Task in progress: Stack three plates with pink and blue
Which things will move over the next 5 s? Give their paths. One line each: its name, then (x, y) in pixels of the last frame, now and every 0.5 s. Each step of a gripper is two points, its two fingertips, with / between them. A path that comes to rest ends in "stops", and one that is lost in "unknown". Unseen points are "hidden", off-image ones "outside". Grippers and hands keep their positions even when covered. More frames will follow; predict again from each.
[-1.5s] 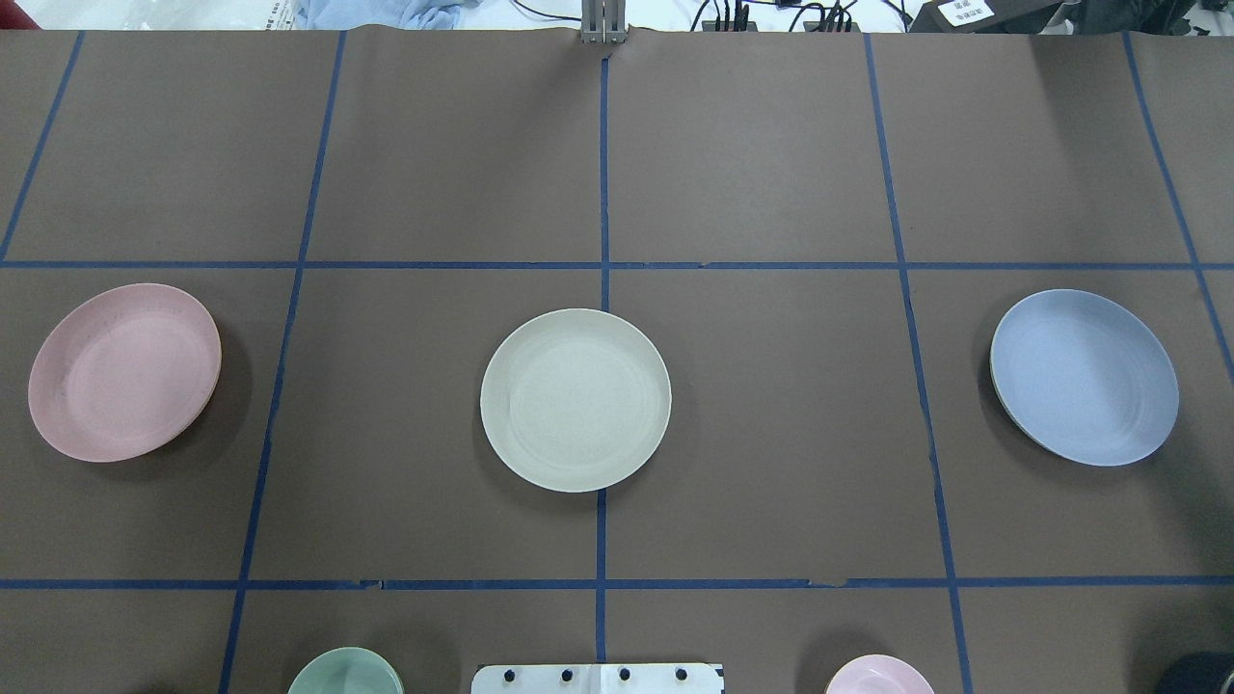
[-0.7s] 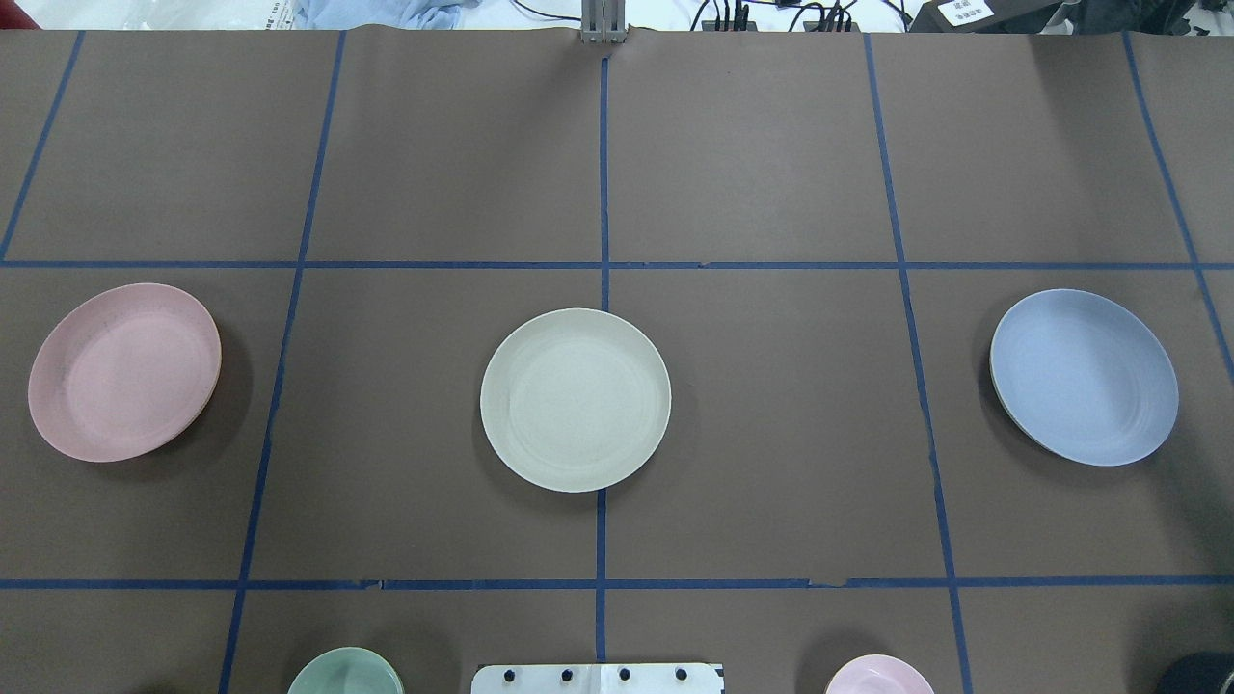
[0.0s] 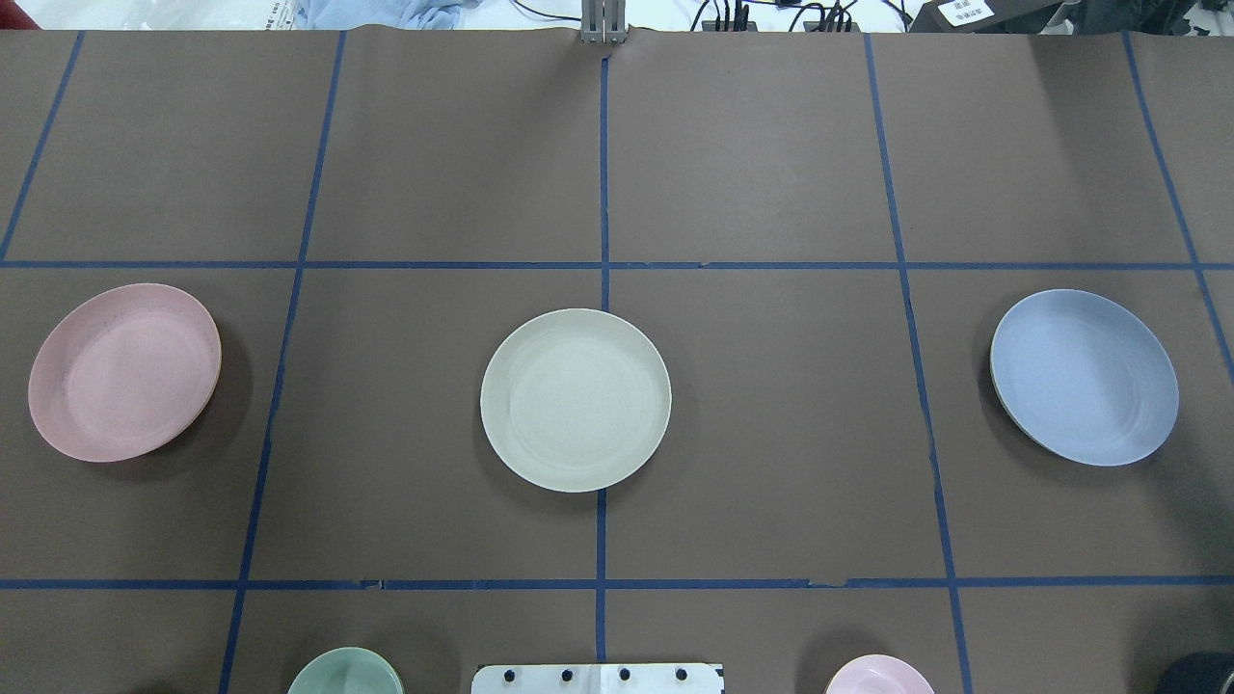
pink plate: (125, 372) (125, 372) (125, 372) (125, 372) (125, 372) (188, 357) (310, 329) (419, 320) (499, 359) (575, 397) (575, 397)
robot's left gripper: outside outside/(5, 255) (3, 274)/(60, 287) (24, 309)/(79, 323) (36, 332)/(76, 343) (59, 342)/(63, 343) (154, 300)/(157, 299) (361, 337)/(364, 336) (470, 390)/(473, 389) (467, 401)/(496, 394) (432, 373)/(497, 352)
robot's right gripper: outside outside outside outside (1231, 287)/outside (1229, 287)/outside (1225, 286)/outside (1178, 305)/outside (1164, 318)/(1221, 308) (1144, 333)/(1201, 322) (1125, 355)/(1185, 343)

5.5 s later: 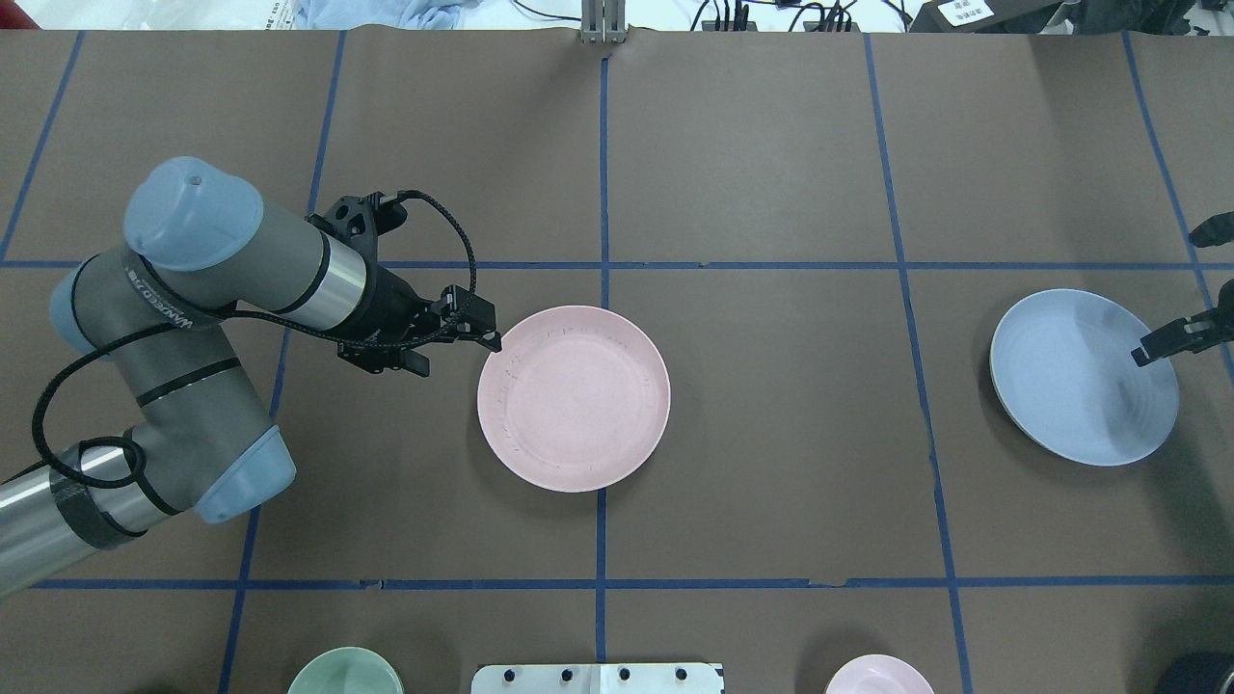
blue plate: (1084, 376) (1079, 374) (1035, 362) (918, 316) (697, 316) (587, 374) (570, 391) stops
robot's left gripper: (427, 363)/(492, 342) (419, 357)/(484, 335) (411, 355)/(476, 333) (346, 326)/(410, 315) (307, 289)/(369, 276) (308, 287)/(370, 273) (309, 287)/(371, 274) (301, 288)/(363, 275) (164, 279)/(223, 283) outside outside
robot's right gripper: (1127, 359)/(1179, 346) (1139, 358)/(1144, 357) (1108, 343)/(1112, 343) (1026, 306)/(1029, 307) (781, 340)/(785, 341) (673, 401)/(676, 403) (657, 412)/(662, 414) (696, 376)/(746, 396) (945, 323)/(1008, 335) (1208, 295)/outside outside

